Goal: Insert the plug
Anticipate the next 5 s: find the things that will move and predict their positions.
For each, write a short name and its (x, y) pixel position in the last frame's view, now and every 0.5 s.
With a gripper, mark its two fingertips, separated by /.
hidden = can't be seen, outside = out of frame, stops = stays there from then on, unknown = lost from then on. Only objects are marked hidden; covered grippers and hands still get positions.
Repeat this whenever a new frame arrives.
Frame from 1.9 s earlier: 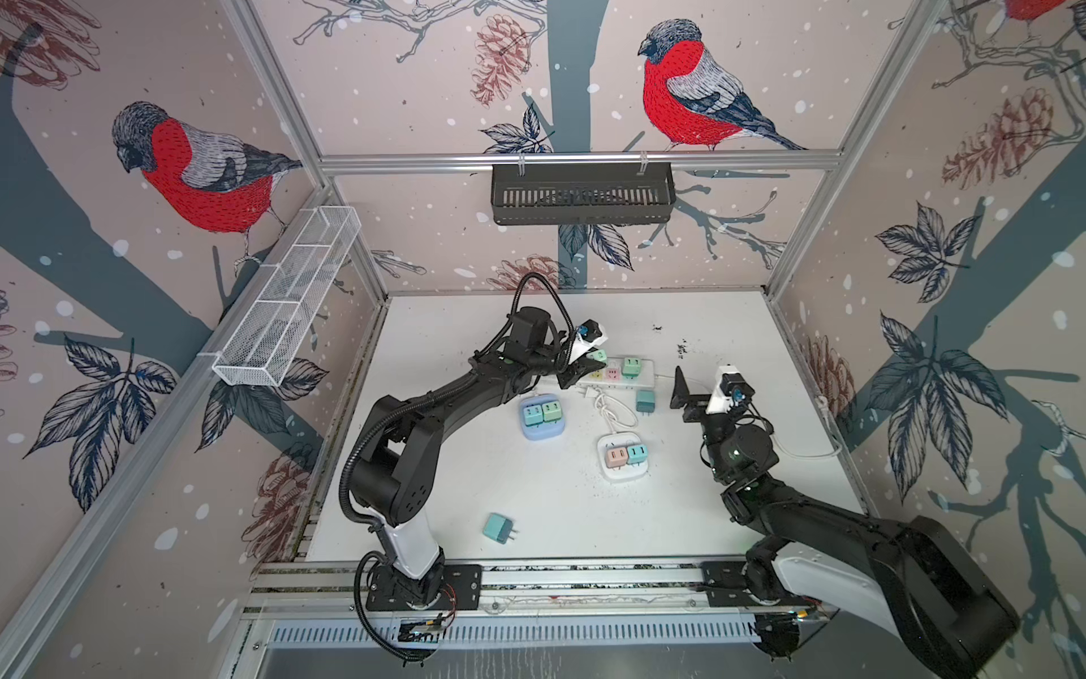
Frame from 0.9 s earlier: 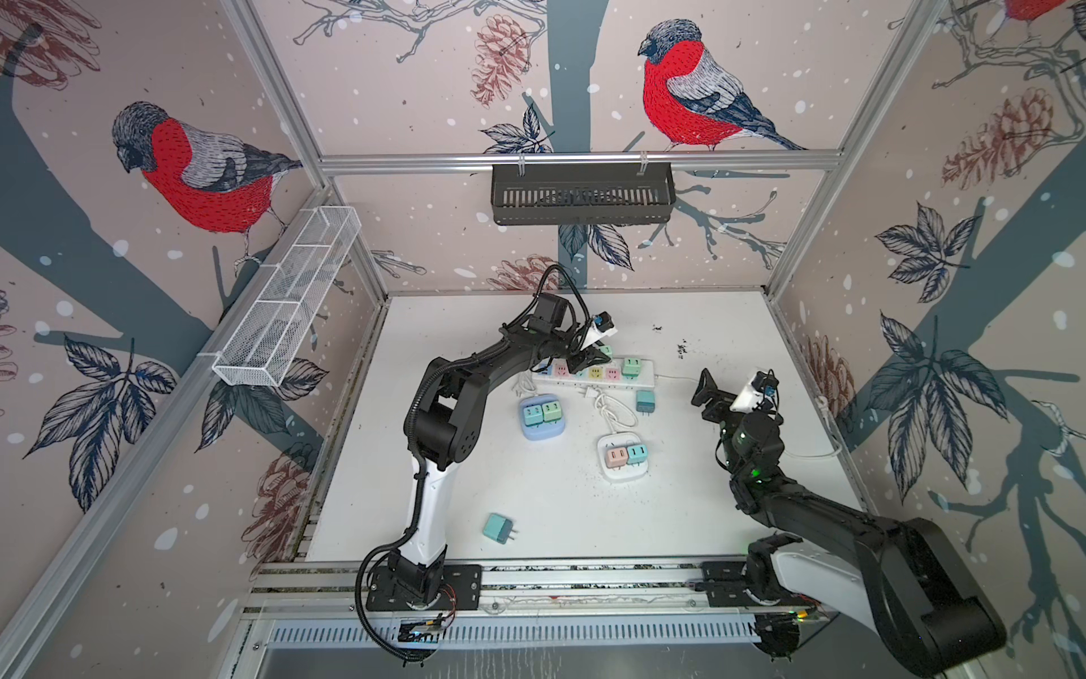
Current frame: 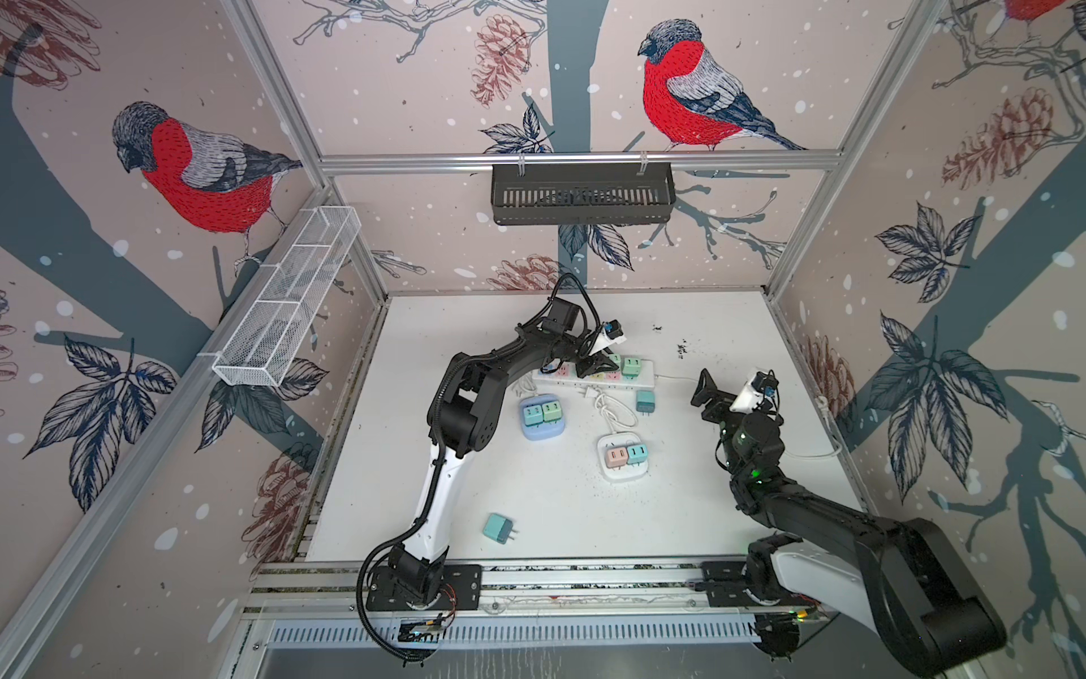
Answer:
teal plug: (645, 401) (645, 401) (645, 401) (645, 401) (645, 401) hidden hidden hidden hidden hidden (660, 383)
robot's left gripper: (616, 358)/(618, 367) (618, 360)/(620, 369) (618, 361)/(619, 371) (618, 363)/(620, 372) (606, 333)/(617, 364) (576, 325)/(600, 358) (565, 308)/(596, 341) (552, 303)/(588, 331) (510, 309)/(554, 321) (500, 299)/(546, 303) (495, 310)/(540, 316)
robot's right gripper: (705, 371)/(745, 383) (705, 371)/(745, 383) (705, 371)/(745, 383) (705, 371)/(745, 384) (701, 362)/(741, 376) (656, 376)/(690, 382) (634, 390)/(665, 392) (637, 399)/(662, 400) (643, 399)/(659, 400) (648, 396)/(665, 398) (650, 381)/(669, 378)

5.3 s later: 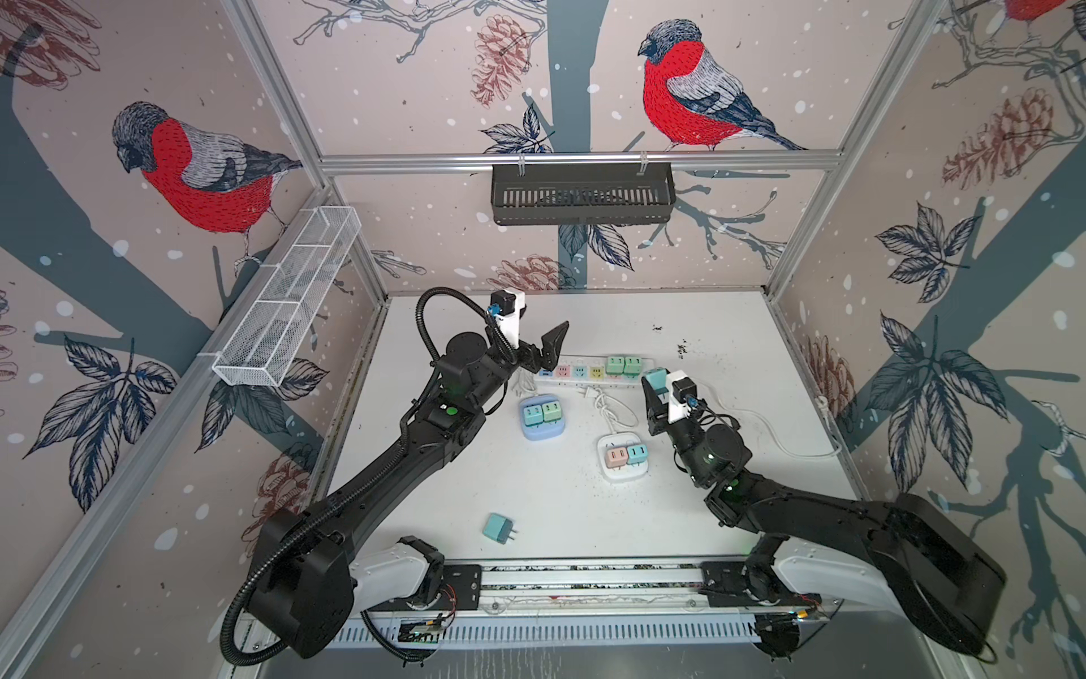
teal plug: (657, 380) (651, 373) (637, 371) (625, 368) (621, 367) (613, 370) (601, 375) (585, 365) stops
robot's left gripper: (527, 306)/(567, 323) (596, 331)/(619, 360) (617, 350)/(632, 378) (623, 356)/(635, 381) (629, 363)/(634, 377) (630, 367)/(635, 378) (610, 376)/(614, 389) (582, 351)/(589, 362) (587, 353)/(592, 365) (595, 364)/(598, 375) (598, 369)/(600, 380)
robot's right gripper: (644, 378)/(664, 371) (636, 373)/(657, 362) (621, 374)/(641, 362) (610, 375)/(629, 361) (607, 375)/(625, 362) (609, 379)/(627, 365) (601, 399)/(632, 371) (614, 415)/(648, 386) (649, 388)/(688, 372) (689, 367)/(730, 372) (642, 343)/(681, 354)

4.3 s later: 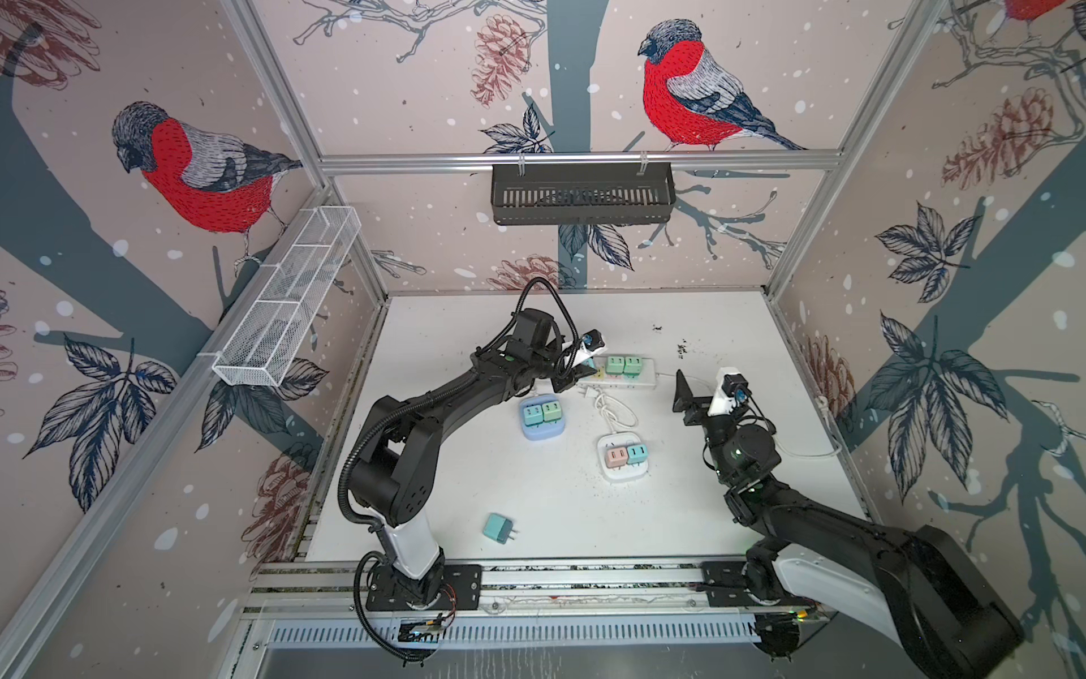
robot's right gripper: (678, 372)/(720, 370) (655, 343)/(695, 354) (628, 326)/(659, 339) (608, 320)/(637, 334) (604, 308)/(633, 322) (609, 319)/(640, 331) (630, 313)/(663, 326) (658, 318)/(691, 334) (677, 321)/(709, 340) (674, 326)/(710, 342) (660, 342)/(702, 346)

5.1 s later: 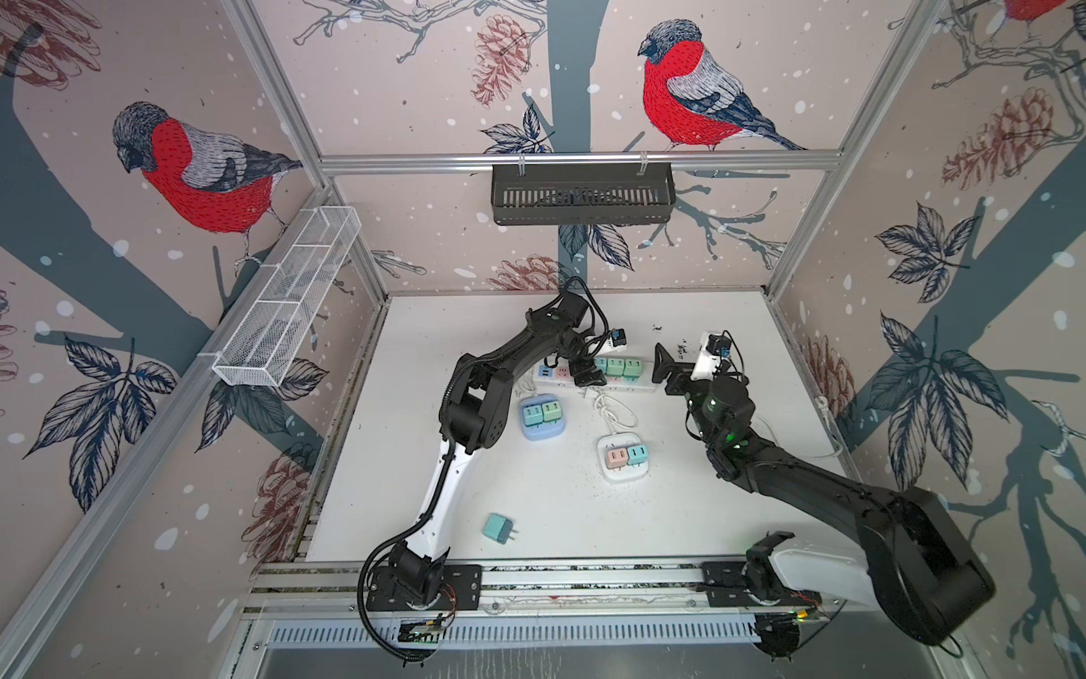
teal plug: (499, 528) (499, 528) (499, 528) (499, 528) (499, 528) (499, 528) (499, 528) (499, 528) (523, 504) (570, 421) (588, 391)
robot's left gripper: (599, 353)/(605, 383) (569, 311)/(591, 348) (475, 335)/(518, 340) (427, 369)/(471, 358) (398, 387)/(439, 365) (397, 388)/(438, 366) (397, 388)/(438, 366) (397, 388)/(438, 366) (398, 384)/(438, 362) (428, 361)/(467, 351) (508, 345)/(536, 356)
robot's right gripper: (658, 345)/(700, 347) (635, 360)/(676, 354) (567, 411)/(600, 392) (511, 470)/(537, 444) (505, 489)/(528, 462) (497, 533)/(512, 500) (491, 546)/(504, 512) (493, 542)/(502, 520) (516, 512)/(526, 493) (560, 425)/(577, 412) (579, 394)/(597, 383)

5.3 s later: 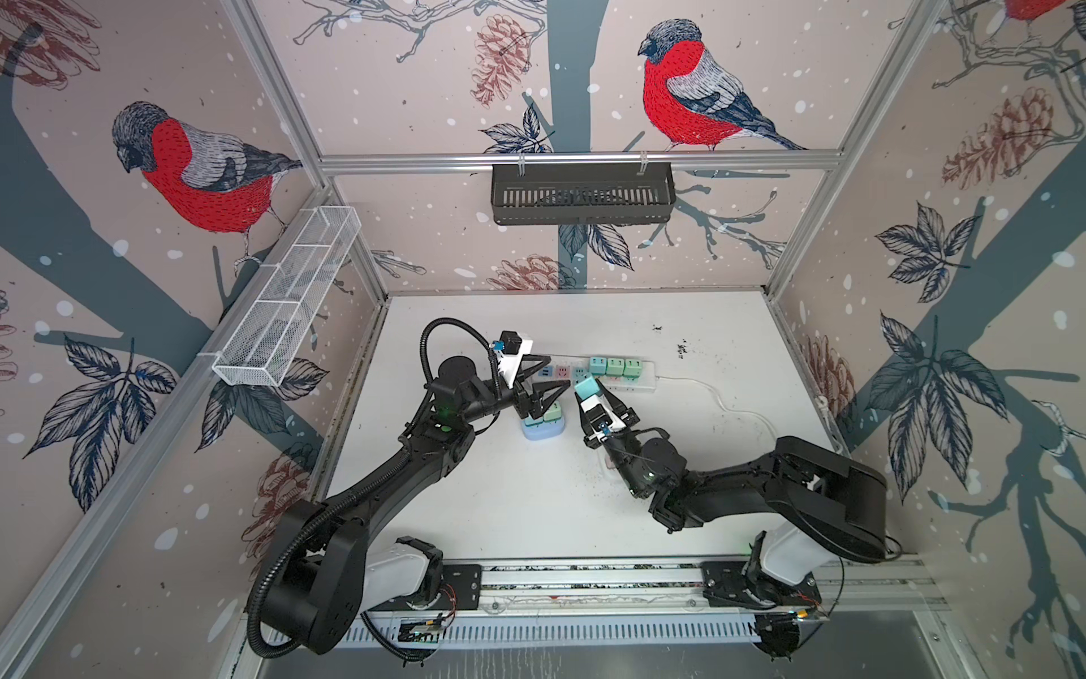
teal plug: (587, 389) (577, 387) (576, 386) (573, 384) (565, 373) (571, 359) (576, 358) (578, 360) (580, 362) stops
robot's left gripper: (550, 359)/(569, 382) (570, 373)/(580, 397) (580, 380)/(584, 388) (580, 381)/(585, 392) (568, 371)/(573, 381) (573, 349)/(579, 359) (581, 353)/(584, 363) (582, 360)/(585, 369) (587, 356)/(589, 366) stops
robot's right gripper: (577, 393)/(595, 382) (567, 392)/(584, 379) (564, 391)/(581, 378) (564, 403)/(595, 379) (625, 387)/(666, 370) (690, 375)/(737, 377) (699, 377)/(741, 387) stops

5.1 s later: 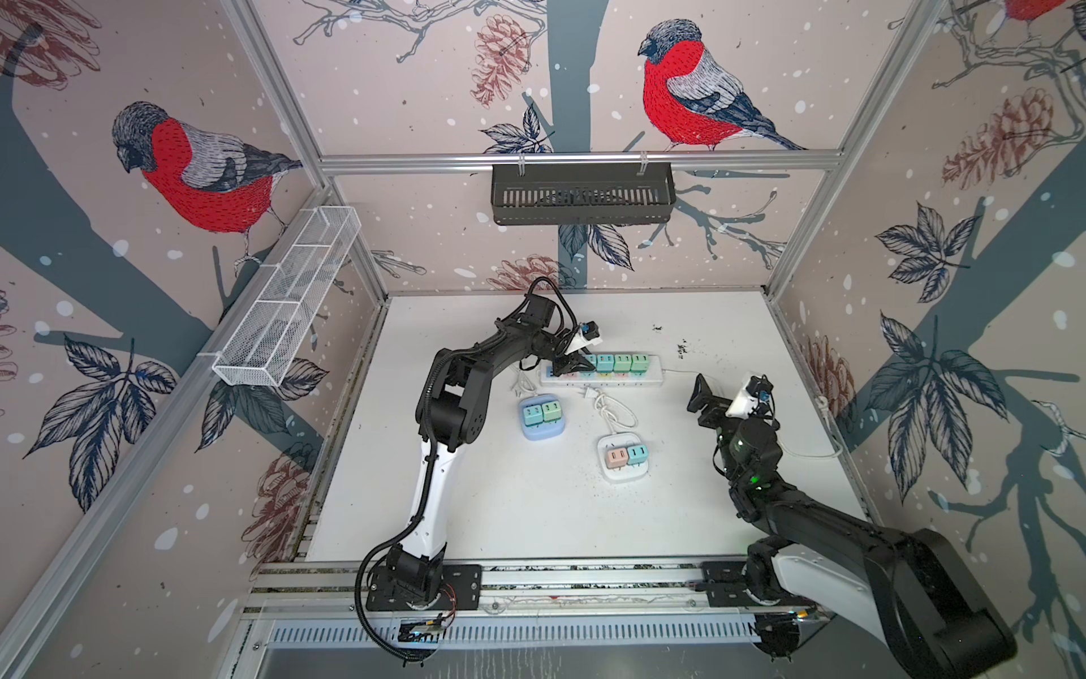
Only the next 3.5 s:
robot's left gripper: (593, 359)/(594, 369) (600, 359)/(601, 369) (580, 324)/(597, 355) (507, 327)/(546, 347) (434, 374)/(479, 372) (408, 396)/(452, 387) (412, 391)/(456, 384) (417, 381)/(460, 375)
robot's right gripper: (700, 376)/(742, 387) (700, 376)/(741, 387) (699, 377)/(740, 387) (707, 375)/(748, 388) (723, 371)/(762, 388) (730, 365)/(774, 383) (735, 373)/(780, 391) (718, 376)/(761, 383)

